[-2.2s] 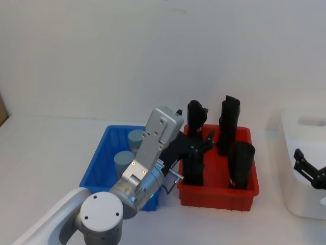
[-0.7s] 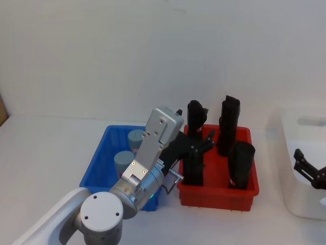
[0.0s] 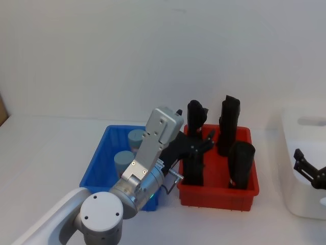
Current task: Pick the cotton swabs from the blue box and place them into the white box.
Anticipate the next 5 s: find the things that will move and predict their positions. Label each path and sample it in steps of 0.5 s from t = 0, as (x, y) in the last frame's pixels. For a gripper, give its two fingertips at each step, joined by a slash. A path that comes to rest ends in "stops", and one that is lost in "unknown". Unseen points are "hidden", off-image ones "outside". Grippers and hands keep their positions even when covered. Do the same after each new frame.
black roll of bags: (241, 165) (241, 165) (241, 165) (241, 165) (241, 165) (240, 165) (240, 165) (240, 156) (250, 122) (278, 92) (312, 99)
robot's right gripper: (297, 153)/outside (294, 152)/outside (275, 158)/(308, 145) (247, 167)/(274, 149) (235, 163)/(262, 145) (227, 158)/(254, 141) (228, 153)/(243, 143) (229, 145)/(242, 138) (239, 106)/(253, 98) (284, 46)/(302, 39) outside

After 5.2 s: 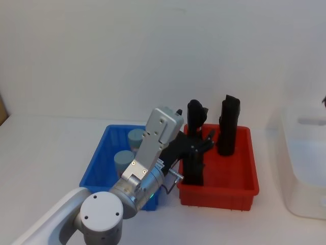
black roll of bags: (325, 102) (320, 164) (319, 173) (321, 171) stops
robot's left gripper: (180, 115)/(210, 134) (180, 115)/(210, 134) (169, 110)/(200, 129) (131, 105)/(163, 121) (99, 119)/(131, 130) (97, 131)/(126, 141) (105, 135)/(131, 147) (113, 147)/(138, 160) (113, 153)/(137, 166) (114, 157)/(137, 169) (117, 159)/(136, 168)
robot's right gripper: outside outside (320, 109)/outside (318, 114)/outside stops

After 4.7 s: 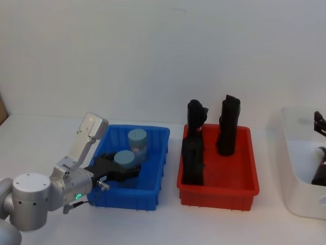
cotton swab jar with blue lid: (125, 169) (126, 165) (127, 161) (134, 129) (154, 90) (191, 49) (227, 48) (243, 63) (253, 74) (260, 82) (266, 86)
robot's left gripper: (114, 157)/(138, 169) (119, 159)/(134, 167) (120, 155)/(135, 163) (124, 123)/(140, 134) (142, 75)/(160, 89) (184, 36)/(201, 55) (221, 35)/(237, 57) (237, 50)/(253, 72) (249, 61)/(264, 83) (255, 68)/(269, 90) (263, 72)/(277, 94)
robot's right gripper: (317, 116)/outside (317, 116)/outside (317, 116)/outside (317, 115)/outside (299, 111)/outside (272, 112)/(306, 90) (262, 114)/(295, 91) (255, 116)/(288, 94) (251, 117)/(284, 95) (250, 113)/(283, 90) (247, 109)/(280, 86)

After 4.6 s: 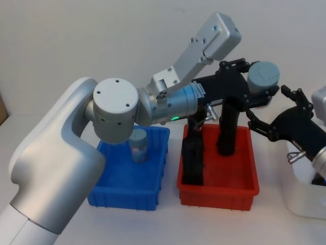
cotton swab jar with blue lid: (262, 84) (267, 87) (271, 89) (271, 89) (278, 92) (296, 97) (321, 114) (325, 142) (319, 165) (309, 169) (308, 168)
robot's left gripper: (257, 69)/(271, 91) (264, 73)/(279, 94) (267, 74)/(281, 96) (267, 74)/(282, 96) (264, 70)/(285, 102) stops
robot's right gripper: (249, 112)/(282, 90) (247, 108)/(280, 86) (251, 102)/(273, 87) (251, 102)/(273, 87) (253, 101)/(274, 87) (275, 107)/(298, 97) (303, 121)/outside (320, 137)/outside (319, 142)/outside (323, 136)/outside outside

